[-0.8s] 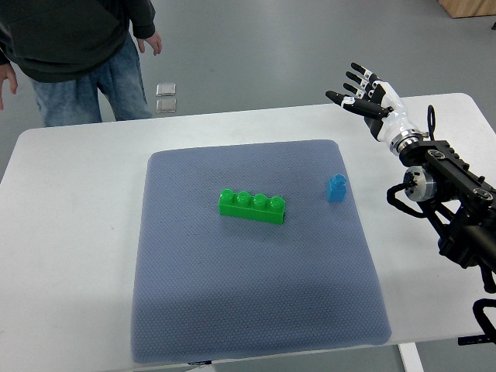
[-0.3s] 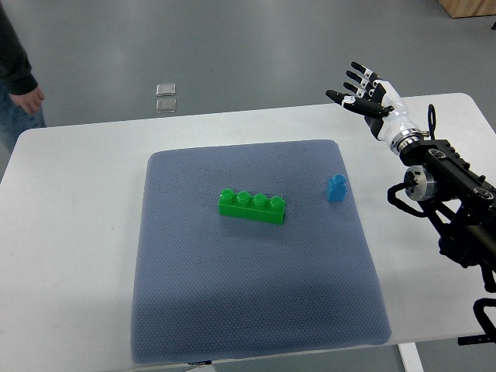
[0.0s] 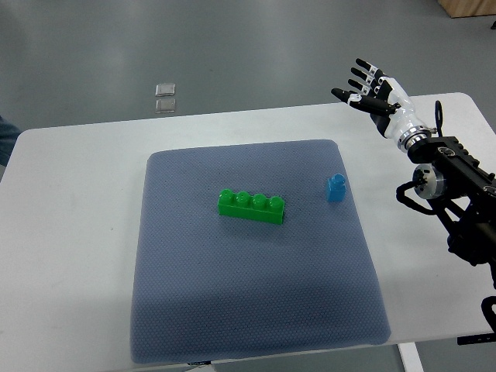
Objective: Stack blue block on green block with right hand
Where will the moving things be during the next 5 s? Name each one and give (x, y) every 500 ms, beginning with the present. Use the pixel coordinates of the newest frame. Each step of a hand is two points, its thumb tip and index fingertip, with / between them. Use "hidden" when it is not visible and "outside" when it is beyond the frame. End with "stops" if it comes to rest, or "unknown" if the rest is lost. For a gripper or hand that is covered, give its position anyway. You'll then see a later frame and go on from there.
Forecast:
small blue block: (336, 188) (336, 188) (336, 188) (336, 188) (336, 188) (336, 188) (336, 188) (336, 188) (336, 188) (336, 187) (320, 176)
right robot hand: (332, 91)/(357, 60) (328, 90)/(350, 57) (342, 116)/(352, 73) (347, 170)/(332, 121) (345, 203)/(315, 159) (344, 199)/(319, 167) (345, 196)/(322, 170) (344, 195)/(323, 174) (345, 193)/(326, 175) (346, 190)/(329, 175) (330, 179)/(313, 166)

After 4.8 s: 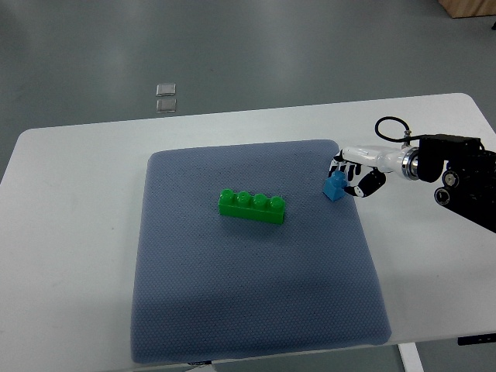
small blue block: (335, 186) (297, 162) (263, 149) (248, 180) (250, 193) (256, 192) (258, 195) stops
right robot hand: (345, 189)/(329, 176) (307, 164)/(290, 152) (274, 150)/(255, 140) (260, 179)/(239, 172) (261, 190)/(240, 186) (267, 189)/(246, 185) (269, 192)/(247, 189) (269, 193)/(248, 190) (269, 194)/(248, 190) (270, 195)/(249, 190) (276, 192)/(247, 179)

